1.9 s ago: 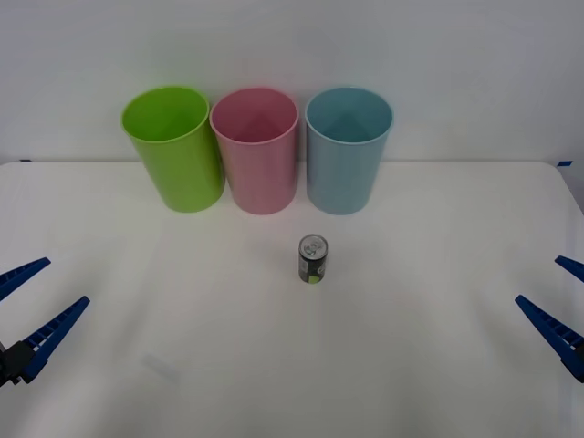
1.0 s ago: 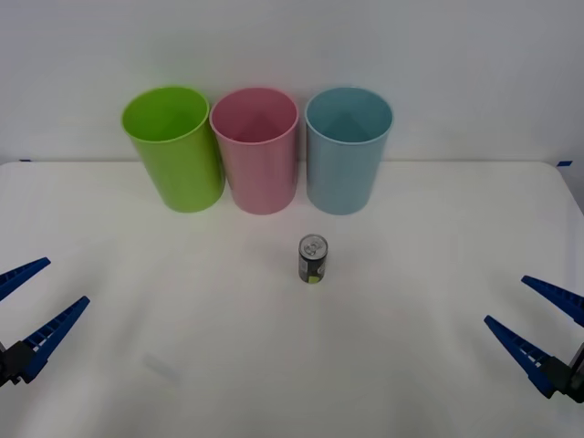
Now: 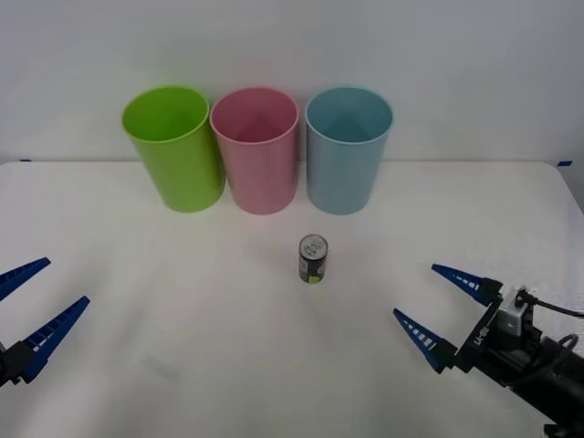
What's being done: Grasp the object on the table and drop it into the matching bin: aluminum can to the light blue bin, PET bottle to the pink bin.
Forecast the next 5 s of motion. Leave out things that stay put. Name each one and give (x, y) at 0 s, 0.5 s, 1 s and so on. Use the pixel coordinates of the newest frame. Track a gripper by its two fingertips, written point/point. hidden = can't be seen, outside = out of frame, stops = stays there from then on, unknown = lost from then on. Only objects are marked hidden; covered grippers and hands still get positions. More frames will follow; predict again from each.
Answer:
black aluminum can: (313, 258) (313, 258) (313, 258) (313, 258) (313, 258) (313, 258) (313, 258) (312, 260) (311, 260) (335, 262) (371, 225)
robot's right gripper: (398, 309)/(433, 268) (366, 298)/(399, 260) (342, 293)/(376, 256) (316, 285)/(351, 249) (299, 277)/(333, 243) (286, 272)/(319, 238) (284, 272)/(317, 238) (295, 260)/(305, 249) (300, 255)/(302, 253) (321, 253)/(323, 251) (360, 244)/(363, 242)

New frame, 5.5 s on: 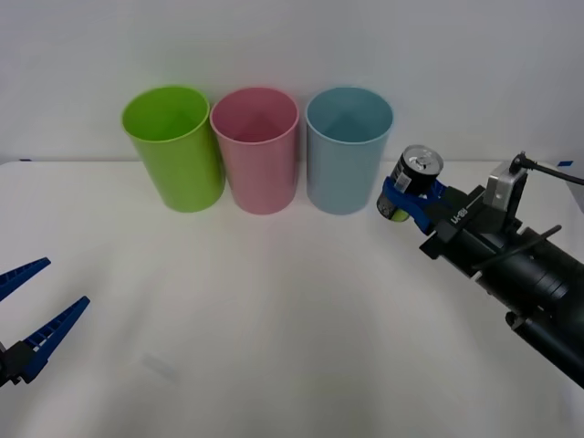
black aluminum can: (410, 183) (407, 114) (388, 81) (369, 67) (362, 67) hidden hidden hidden hidden hidden hidden
robot's right gripper: (390, 169)/(393, 167) (390, 100)/(393, 98) (373, 69)/(375, 68) (354, 57)/(357, 56) (345, 59)/(360, 55) (326, 66)/(373, 52) (337, 84)/(383, 65) (361, 138)/(404, 110) (388, 217)/(429, 178) (428, 304)/(465, 257) (449, 355)/(484, 308)

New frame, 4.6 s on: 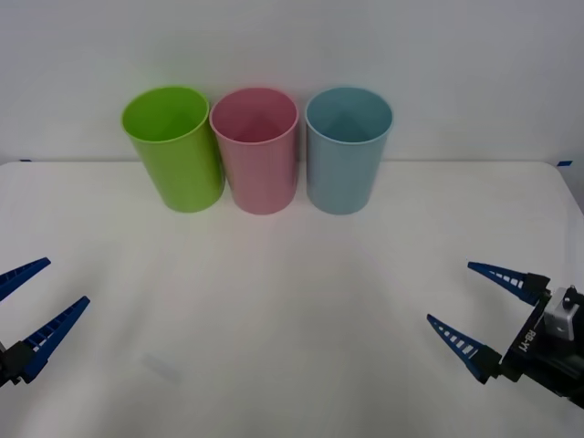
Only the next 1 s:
robot's right gripper: (434, 316)/(471, 269) (452, 361)/(487, 314) (461, 373)/(495, 327)

